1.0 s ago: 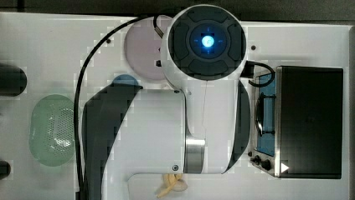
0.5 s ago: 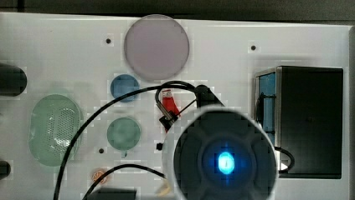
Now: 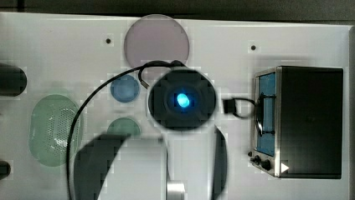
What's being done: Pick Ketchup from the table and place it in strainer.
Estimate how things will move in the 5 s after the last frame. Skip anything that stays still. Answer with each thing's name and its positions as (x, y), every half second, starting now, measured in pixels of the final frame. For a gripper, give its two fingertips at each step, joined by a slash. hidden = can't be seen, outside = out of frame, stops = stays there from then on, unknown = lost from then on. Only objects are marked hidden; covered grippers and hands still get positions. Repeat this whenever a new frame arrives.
red ketchup bottle: hidden hidden hidden hidden hidden hidden (155, 93) (115, 99) (58, 128) (53, 127) (65, 128)
gripper: (192, 127)/(163, 104) (188, 126)/(162, 117) (185, 115)/(160, 114) (186, 113)/(163, 116) (183, 117)/(162, 120) (182, 120)/(166, 123) (179, 105)/(159, 109) (120, 102)/(96, 105) (64, 133)/(43, 135) (58, 134)/(38, 136) (67, 135)/(40, 136)

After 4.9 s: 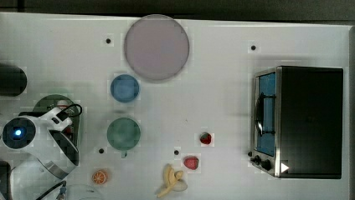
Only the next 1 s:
gripper: (68, 138)/(43, 138) (69, 129)/(41, 128) (86, 123)/(55, 113)

